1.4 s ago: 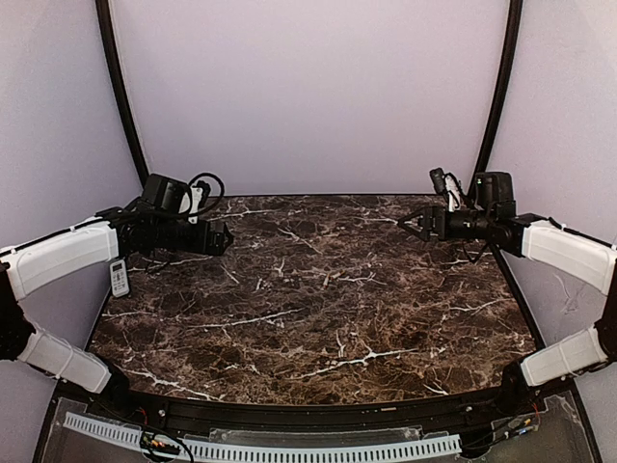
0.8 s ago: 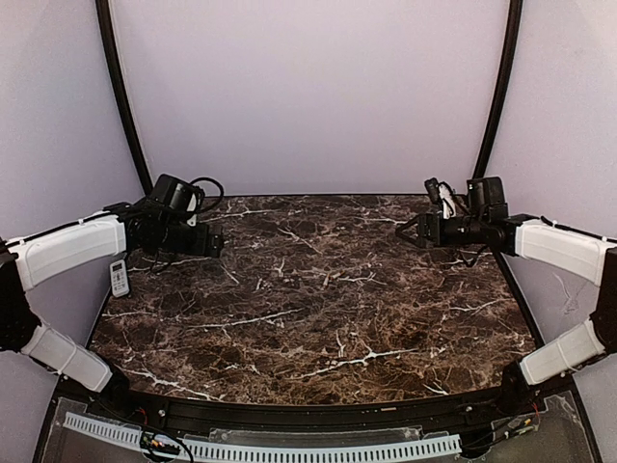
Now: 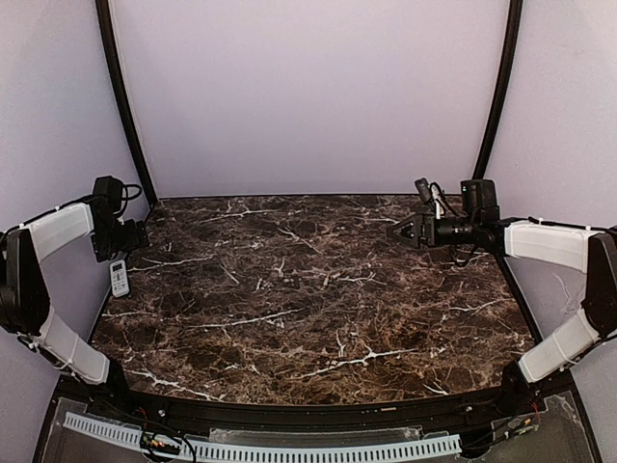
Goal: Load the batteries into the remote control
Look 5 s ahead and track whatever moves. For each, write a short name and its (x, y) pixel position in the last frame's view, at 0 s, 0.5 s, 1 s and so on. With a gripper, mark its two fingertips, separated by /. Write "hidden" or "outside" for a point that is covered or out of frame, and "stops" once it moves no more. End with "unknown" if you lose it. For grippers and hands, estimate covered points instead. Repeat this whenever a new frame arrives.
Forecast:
white remote control: (120, 278) (120, 278) (120, 278) (121, 277) (143, 272) (210, 260) (291, 270) (328, 277) (333, 275) (332, 273) (334, 267)
robot's left gripper: (113, 254)/(146, 243) (108, 266)/(139, 256) (107, 277)/(136, 268) (112, 284)/(136, 277) (122, 281)/(137, 277) (202, 263)/(217, 264) (290, 279)/(298, 287) (326, 282)/(327, 293) (334, 281)/(334, 294) (329, 272)/(333, 289) (306, 251)/(322, 279)
robot's right gripper: (387, 232)/(402, 233) (386, 233)/(398, 234) (385, 235)/(397, 235) (385, 234)/(396, 235) (385, 233)/(396, 234) (385, 233)/(396, 235) (384, 249)/(383, 244) (373, 258)/(357, 241) (346, 265)/(335, 254) (339, 258)/(333, 249) (336, 240)/(340, 238)

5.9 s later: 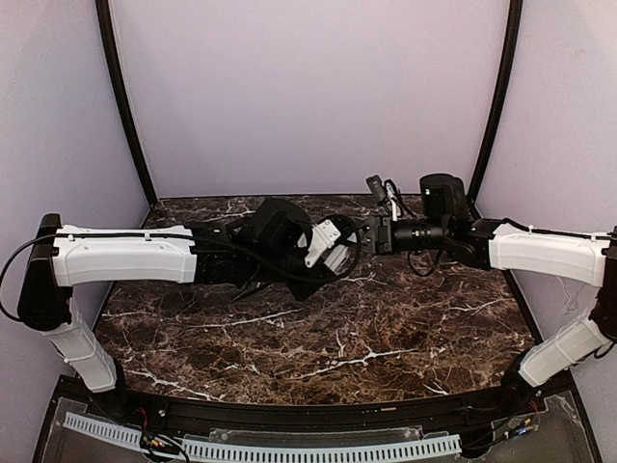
white remote control: (338, 255) (331, 245) (335, 239) (344, 243) (347, 250) (348, 263) (345, 284) (338, 301) (335, 303) (332, 303) (327, 302)
small white battery cover: (336, 258) (331, 251) (335, 247) (343, 251) (345, 258) (346, 271) (344, 291) (338, 307) (334, 308) (331, 308) (326, 307)
robot's left gripper: (323, 263)/(333, 277) (321, 267)/(327, 274) (330, 261)/(332, 267) (337, 265)/(338, 270) (340, 272)/(342, 276) (312, 253)/(326, 279) (318, 289)/(321, 315) (327, 306)/(326, 326) (331, 312)/(329, 332) (330, 310)/(329, 330) (327, 310)/(325, 328)
robot's right gripper: (339, 238)/(347, 240) (348, 227)/(359, 227) (361, 233)/(356, 225) (347, 235)/(340, 229) (343, 231)/(340, 229) (344, 235)/(344, 234) (341, 270)/(342, 272) (329, 286)/(331, 288) (325, 288)/(327, 290) stops

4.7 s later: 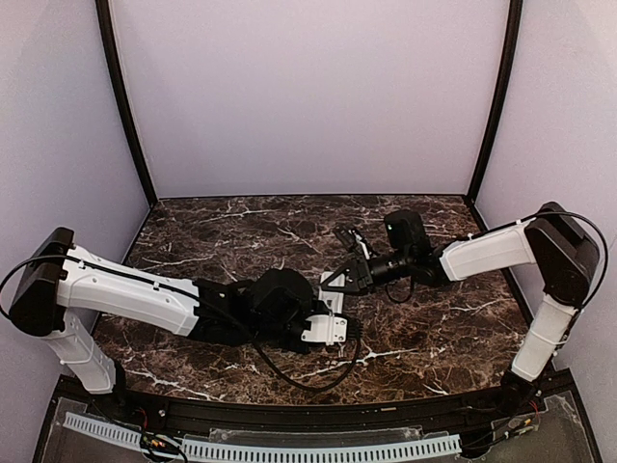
white remote control: (331, 303) (324, 301) (323, 308) (323, 308) (323, 307) (322, 305) (315, 299) stops
small white battery cover: (330, 308) (323, 306) hidden (322, 313) (322, 312) (321, 310) (314, 303) (313, 302) (313, 302) hidden hidden
robot's left gripper: (329, 310)/(327, 329) (325, 308)/(324, 326) (325, 293)/(325, 313) (322, 307)/(320, 335) (321, 308)/(319, 331) (320, 305)/(318, 327) (303, 298)/(302, 320) (299, 299)/(299, 319) (299, 300)/(299, 317) (303, 304)/(303, 314) (305, 299)/(305, 304)
robot's right gripper: (322, 288)/(324, 289) (317, 286)/(319, 287) (314, 291)/(316, 293) (314, 292)/(316, 294) (314, 291)/(316, 293) (314, 289)/(316, 291) (307, 282)/(309, 284) (306, 281)/(308, 284) (307, 281)/(309, 284) stops

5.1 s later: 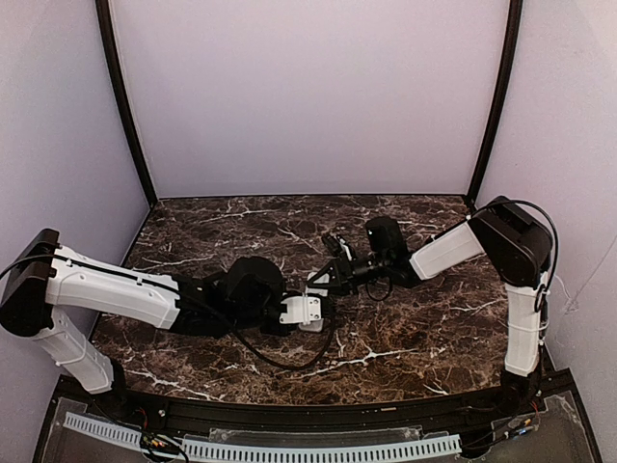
white remote control: (314, 302) (336, 288) (372, 262) (383, 264) (389, 272) (391, 283) (392, 286) (392, 288) (391, 290) (391, 291) (381, 306)
robot's left gripper: (305, 298)/(305, 303) (291, 285)/(292, 289) (273, 305)/(273, 309) (270, 312)/(271, 325) (276, 297)/(284, 330) (320, 265)/(338, 284) (315, 271)/(328, 280) (318, 275)/(330, 282) (320, 281)/(328, 286) (311, 279)/(314, 280) (285, 287)/(288, 289)
robot's right gripper: (309, 285)/(311, 288) (331, 274)/(333, 277) (367, 246)/(368, 249) (383, 244)/(383, 246) (387, 254)/(388, 255) (388, 265)/(389, 266) (389, 267)/(390, 269) (388, 271)/(390, 273) (388, 272)/(390, 274) (388, 274)/(390, 276) (379, 287)/(381, 289)

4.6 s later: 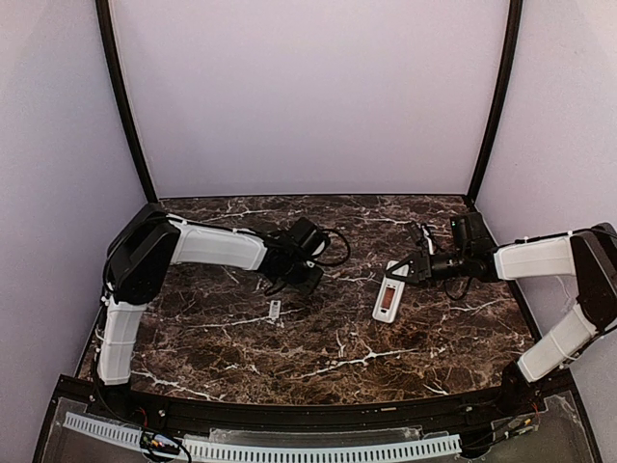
white remote control: (391, 291) (380, 308) (368, 325) (359, 334) (355, 335) stops
robot's left gripper: (308, 279)/(310, 280) (284, 291)/(287, 292) (317, 331)/(320, 333) (340, 349)/(343, 350) (344, 349)/(347, 349) (338, 346)/(342, 347) (339, 344)/(343, 345) (339, 346)/(343, 346) (338, 345)/(344, 346) (337, 344)/(345, 345) (333, 342)/(344, 344)
robot's right gripper: (388, 274)/(390, 276) (376, 295)/(379, 298) (363, 310)/(366, 314) (355, 319)/(358, 323) (350, 316)/(353, 320) stops

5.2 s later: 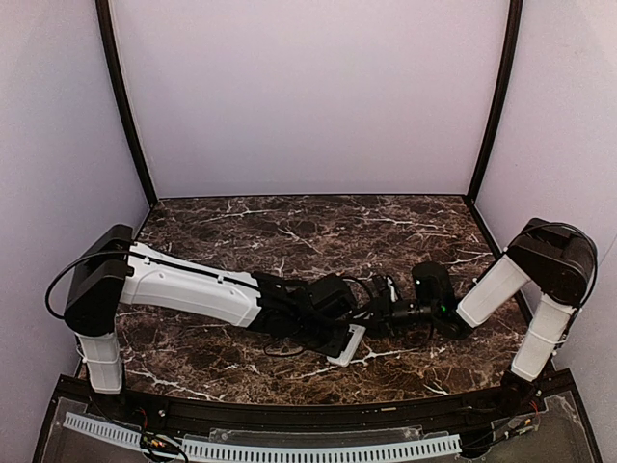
white remote control: (351, 338) (352, 340) (355, 329) (357, 324) (357, 323) (357, 323) (358, 322) (372, 309) (395, 296) (407, 294) (408, 296)
small copper-coloured battery: hidden (345, 344) (350, 332) (352, 329) (352, 329) (353, 330) (354, 329) (367, 316) (390, 304) (402, 302) (404, 304)
robot's left gripper: (330, 340)/(343, 344) (315, 324)/(338, 331) (330, 334)/(350, 343) (339, 330)/(352, 335) (342, 331)/(353, 334) (346, 331)/(352, 333) (348, 331)/(353, 332) (330, 302)/(352, 309) (305, 240)/(340, 264) (311, 253)/(332, 274) (332, 260)/(347, 277)
robot's right gripper: (348, 319)/(350, 323) (347, 321)/(350, 325) (350, 309)/(351, 311) (352, 304)/(352, 305) (351, 304)/(352, 305) (351, 303)/(352, 305) (352, 301)/(352, 302) (366, 291)/(366, 293) (401, 269)/(402, 269) (407, 274)/(408, 273) (408, 275)/(408, 275)

